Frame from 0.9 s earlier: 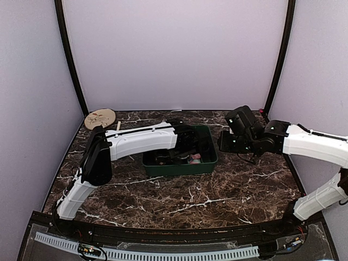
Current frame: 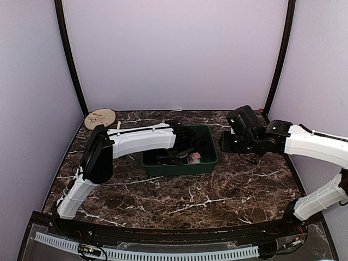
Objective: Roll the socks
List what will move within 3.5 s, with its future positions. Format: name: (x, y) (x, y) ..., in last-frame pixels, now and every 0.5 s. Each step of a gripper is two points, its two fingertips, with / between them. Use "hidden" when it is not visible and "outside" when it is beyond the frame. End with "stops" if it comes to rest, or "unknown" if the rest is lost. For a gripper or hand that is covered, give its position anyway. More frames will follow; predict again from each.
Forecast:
robot's left gripper: (163, 156)/(166, 157) (163, 159)/(166, 159) (162, 161)/(167, 162) (160, 158)/(171, 159) (160, 155)/(172, 155) (165, 151)/(178, 152) (159, 142)/(171, 141) (115, 129)/(130, 127)
robot's right gripper: (220, 141)/(226, 142) (218, 142)/(225, 142) (214, 136)/(220, 136) (211, 134)/(217, 134) (210, 134)/(217, 134) (209, 133)/(216, 133) (209, 132)/(215, 132) (225, 127)/(231, 127)

